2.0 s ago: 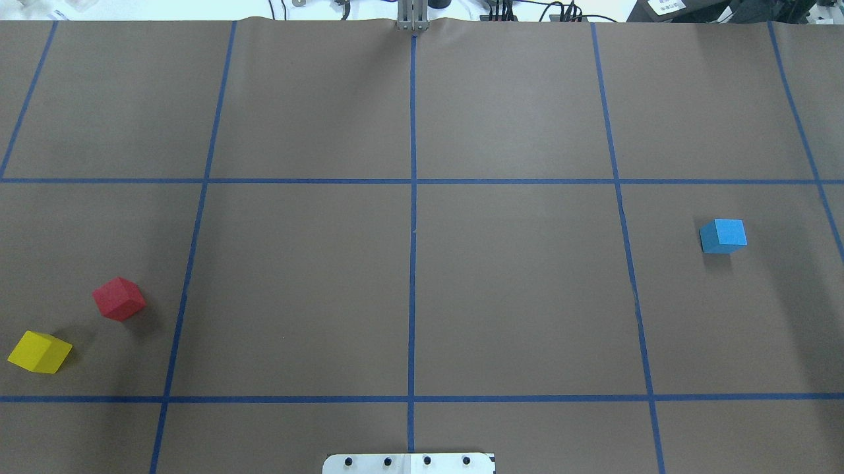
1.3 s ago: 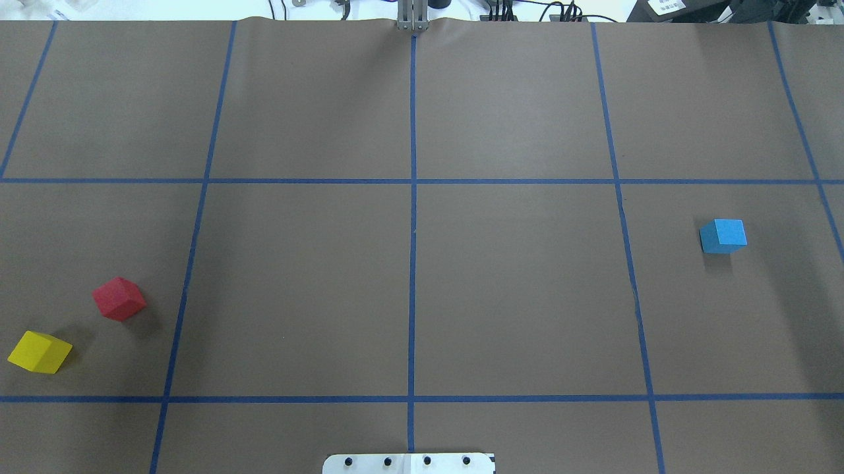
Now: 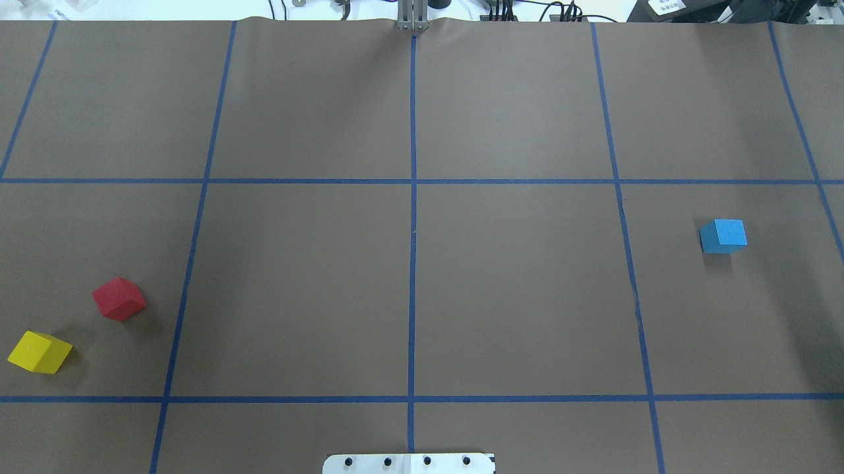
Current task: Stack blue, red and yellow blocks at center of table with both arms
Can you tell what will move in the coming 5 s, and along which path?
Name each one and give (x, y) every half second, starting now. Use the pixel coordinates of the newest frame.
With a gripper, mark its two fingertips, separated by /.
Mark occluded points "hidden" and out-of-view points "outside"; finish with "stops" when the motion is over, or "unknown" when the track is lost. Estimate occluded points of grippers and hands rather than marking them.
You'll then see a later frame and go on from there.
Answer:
blue block: (723, 236) (723, 236) (723, 236) (723, 236) (712, 227) (669, 203) (575, 179) (490, 195) (425, 215) (411, 224) (410, 221)
robot's right gripper: outside (773, 218)/(821, 212) (725, 222)/(770, 213) (711, 234)/(755, 224) (705, 241)/(737, 233) (662, 207)/(686, 199) (563, 188)/(587, 180) (472, 199)/(500, 193) (406, 225)/(434, 222) (396, 232)/(423, 229) (391, 209)/(432, 206)

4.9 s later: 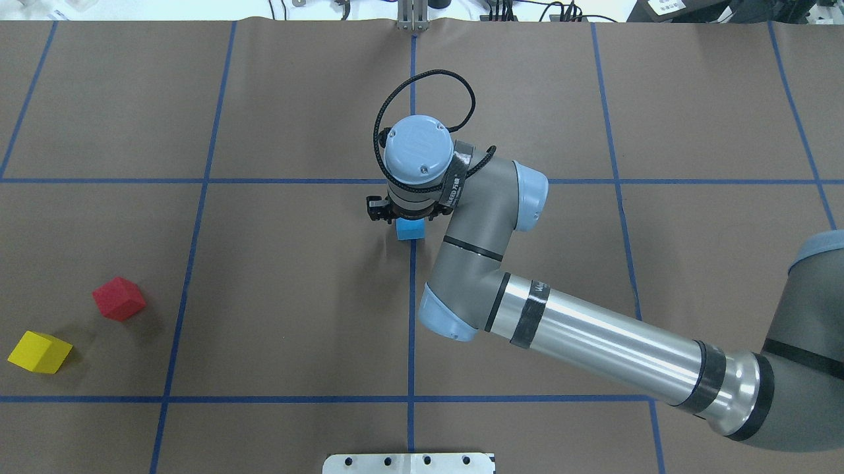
red block: (119, 299) (119, 299) (119, 299) (119, 299) (119, 299) (119, 299) (122, 291) (130, 271) (137, 250) (208, 216) (303, 190)
robot's left gripper: outside outside outside (38, 190)/(66, 220) (99, 235)/(121, 270) (105, 267)/(125, 303) (108, 284)/(125, 319) (121, 293)/(132, 315) (124, 251)/(137, 272) (185, 193)/(207, 206) (284, 181)/(315, 187)
robot's right gripper: (393, 219)/(427, 216) (434, 136)/(484, 133) (594, 89)/(641, 75) (756, 87)/(795, 63) outside outside outside outside outside outside outside

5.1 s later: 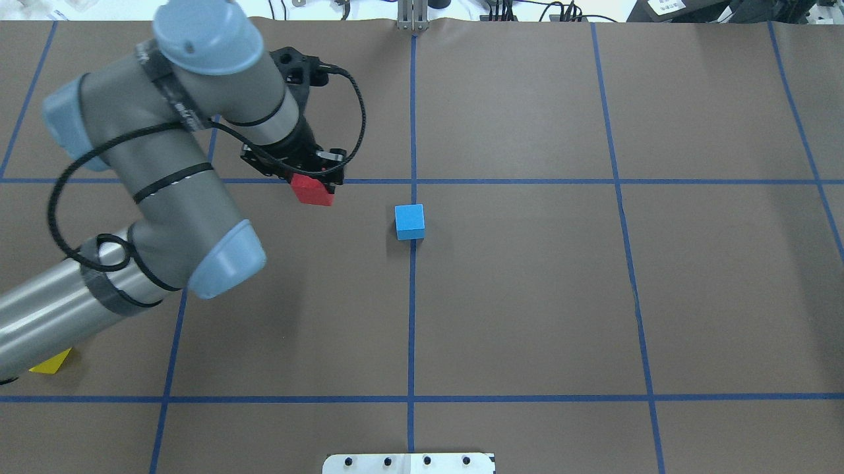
red block: (313, 187) (390, 199) (407, 204) stops
robot's left gripper: (295, 183)/(326, 188) (380, 200)/(411, 201) (393, 201)/(424, 202) (393, 203)/(422, 204) (393, 209)/(421, 209) (395, 216)/(424, 216) (396, 216)/(425, 215) (396, 215)/(425, 215) (393, 213)/(423, 213) (384, 207)/(435, 208) (324, 193)/(378, 203)

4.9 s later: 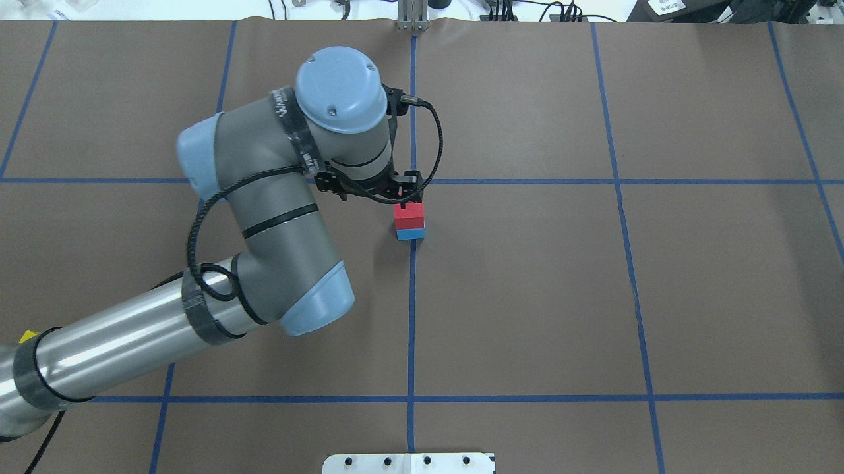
yellow block: (40, 352) (40, 352) (40, 352) (40, 352) (40, 352) (40, 352) (40, 352) (45, 354) (101, 326) (178, 286) (261, 245)
robot's left gripper: (344, 195)/(397, 203) (190, 173)/(242, 192) (41, 204)/(91, 228) outside/(19, 284) outside/(44, 321) (8, 326)/(56, 342) (18, 340)/(64, 359) (26, 345)/(63, 362) (47, 345)/(72, 357) (142, 289)/(167, 299) (250, 239)/(280, 246)

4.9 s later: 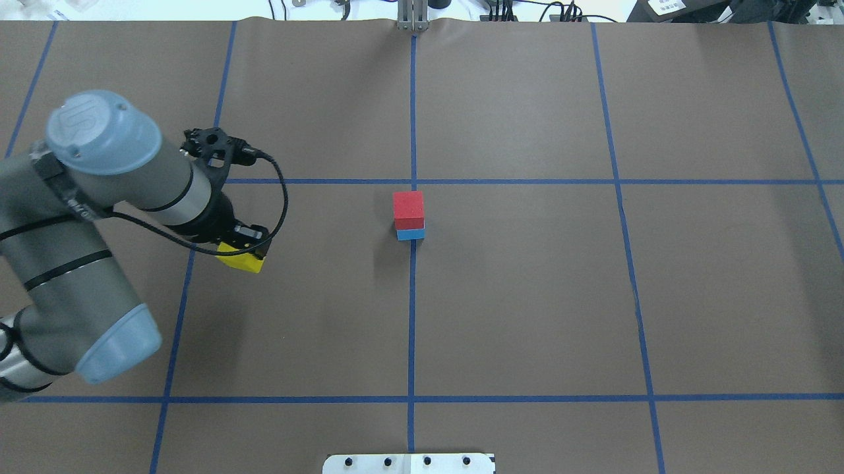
yellow block: (241, 253) (351, 212) (404, 199) stops
robot's left gripper: (230, 246)/(259, 255) (343, 209)/(373, 212) (389, 199)/(420, 199) (395, 196)/(425, 196) (392, 198)/(422, 198) (390, 198)/(420, 197) (391, 198)/(421, 197) (391, 196)/(423, 195) (386, 196)/(427, 195) (380, 186)/(435, 187) (293, 153)/(349, 166)

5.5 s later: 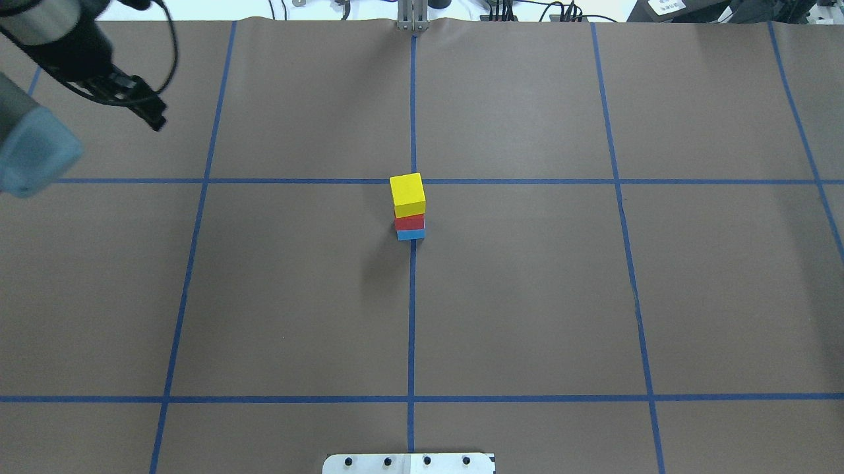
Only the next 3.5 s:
robot's left gripper: (111, 101)/(160, 126) outside outside outside outside outside outside outside

